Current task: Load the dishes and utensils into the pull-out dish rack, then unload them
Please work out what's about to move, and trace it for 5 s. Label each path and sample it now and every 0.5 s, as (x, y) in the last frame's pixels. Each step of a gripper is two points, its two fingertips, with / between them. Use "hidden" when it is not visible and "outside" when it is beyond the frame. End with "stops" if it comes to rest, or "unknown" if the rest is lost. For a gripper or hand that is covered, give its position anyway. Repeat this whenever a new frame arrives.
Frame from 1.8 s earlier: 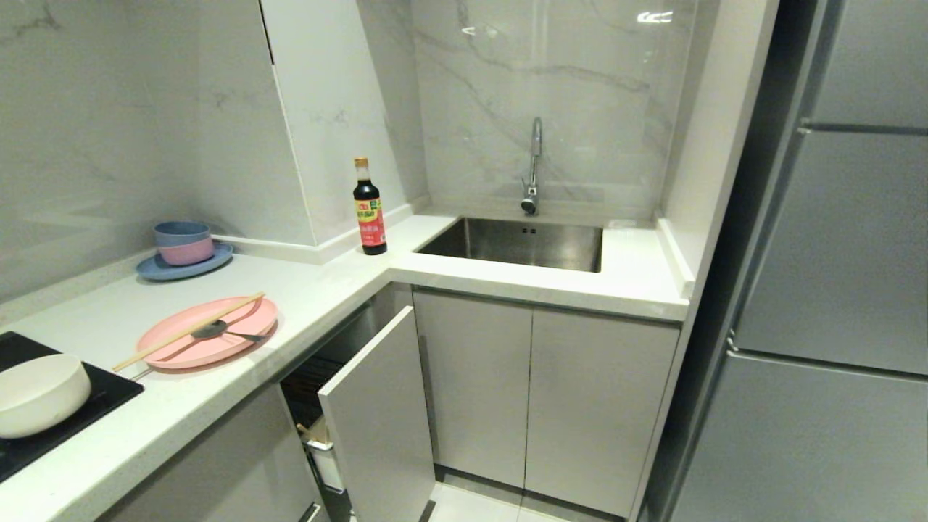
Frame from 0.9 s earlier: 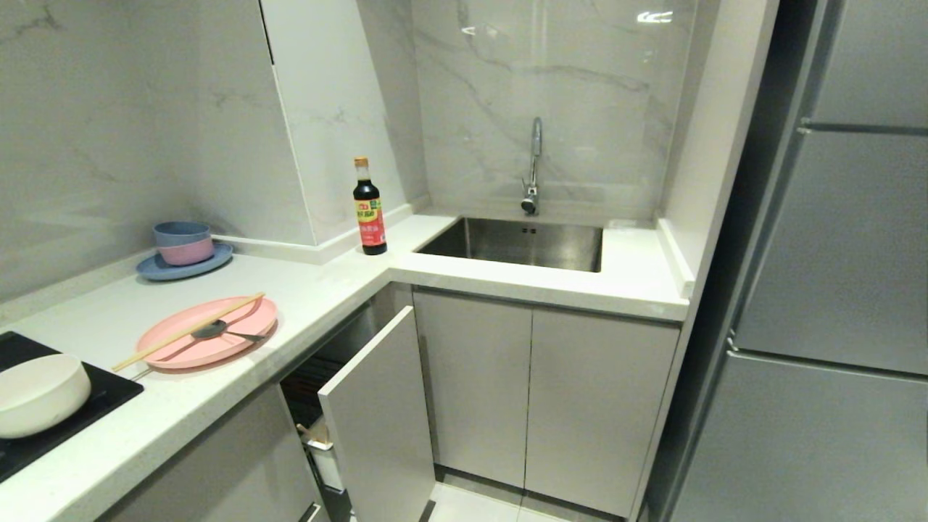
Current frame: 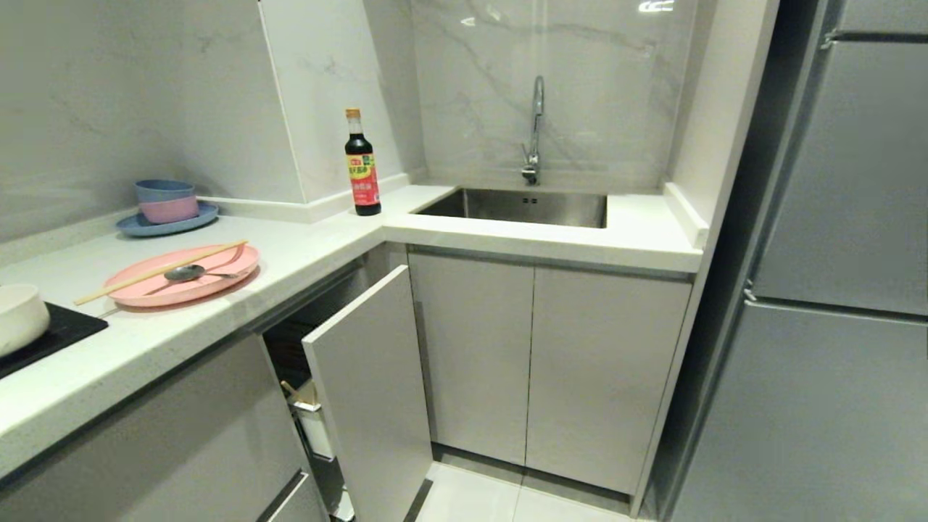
white bowl: (6, 320) (2, 301) (1, 297) (1, 297) (1, 297) (1, 297) (1, 297) hidden hidden (1, 297) (1, 297)
robot's left gripper: outside outside outside outside outside (251, 196)/(252, 196) (321, 249)/(322, 249) (325, 283)/(336, 285) (321, 289)/(360, 296) (326, 298)/(373, 306) (339, 305)/(388, 312)

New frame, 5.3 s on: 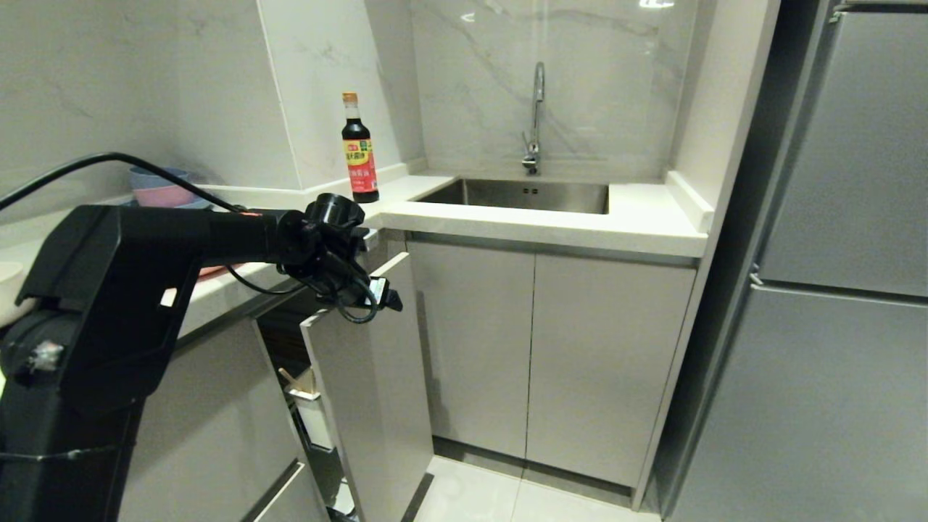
pull-out dish rack drawer: (347, 396) (364, 400) (382, 405) (401, 412) (414, 416) stops
robot's left gripper: (347, 306)/(397, 314) (369, 308)/(421, 317) (406, 316)/(459, 328) (436, 324)/(490, 339) (466, 331)/(521, 351) (467, 324)/(524, 345) (438, 281)/(499, 299) (388, 226)/(399, 228) (123, 157)/(124, 157) outside outside

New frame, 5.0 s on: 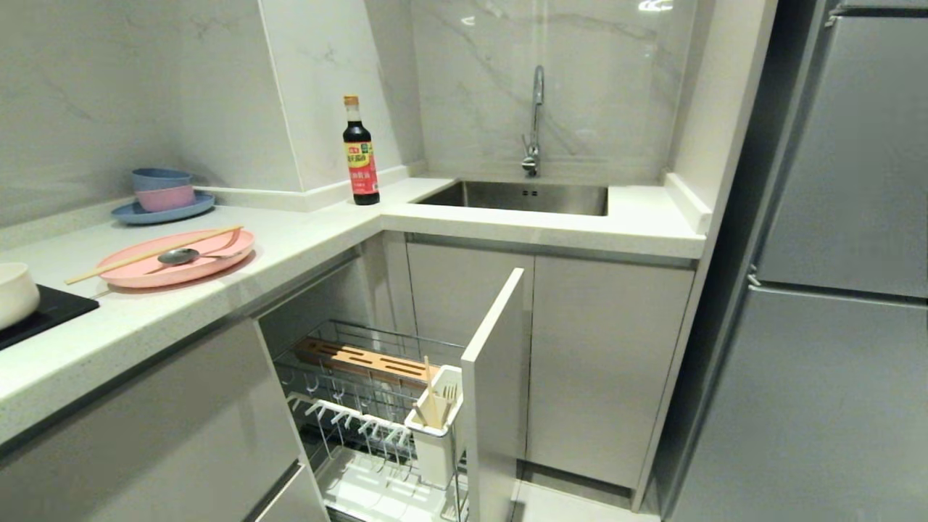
pull-out dish rack drawer: (418, 418) (418, 418) (418, 418) (417, 417) (414, 409) (410, 400) (405, 383) (395, 365) (389, 353) (383, 342) (383, 341)

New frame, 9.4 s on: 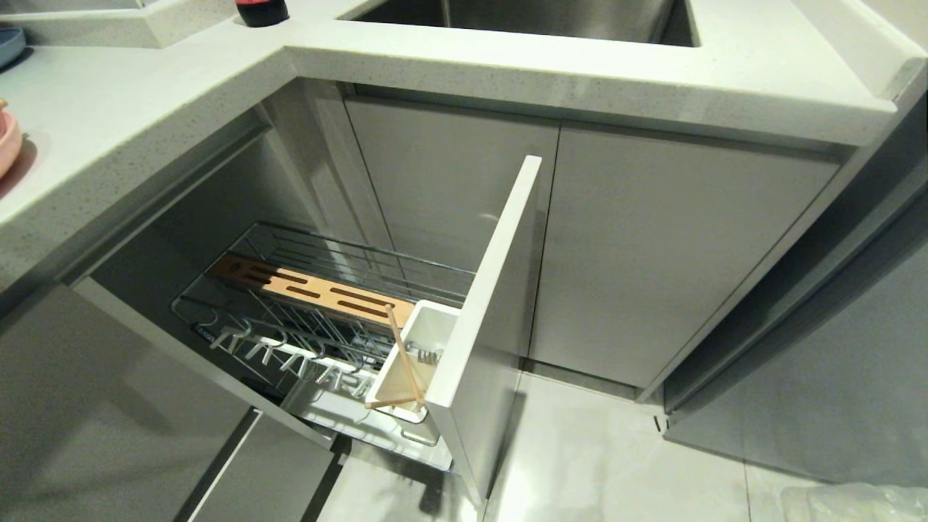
white bowl: hidden hidden hidden hidden hidden (292, 162) (340, 201) (362, 240) stops
robot's left gripper: outside outside outside outside (160, 5)/outside (296, 125)/(297, 121) (340, 155)/(341, 152) (361, 201)/(363, 199) (358, 212)/(359, 209) stops

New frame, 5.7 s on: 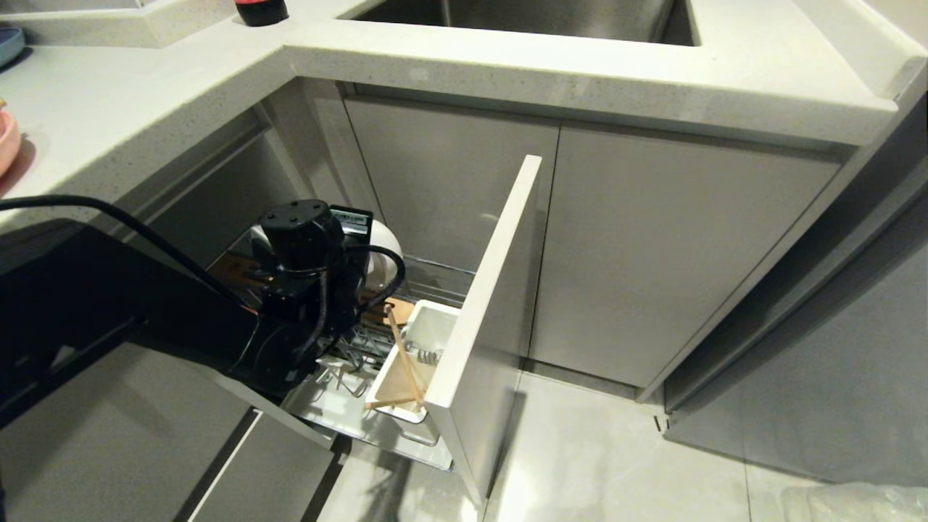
robot's left gripper: (357, 226)/(357, 224) (360, 232)/(360, 230) (354, 254)/(360, 220) (337, 259)/(348, 206) (325, 244)/(333, 195) (347, 230)/(348, 228) (310, 164)/(312, 164) (100, 43)/(102, 43) outside outside outside

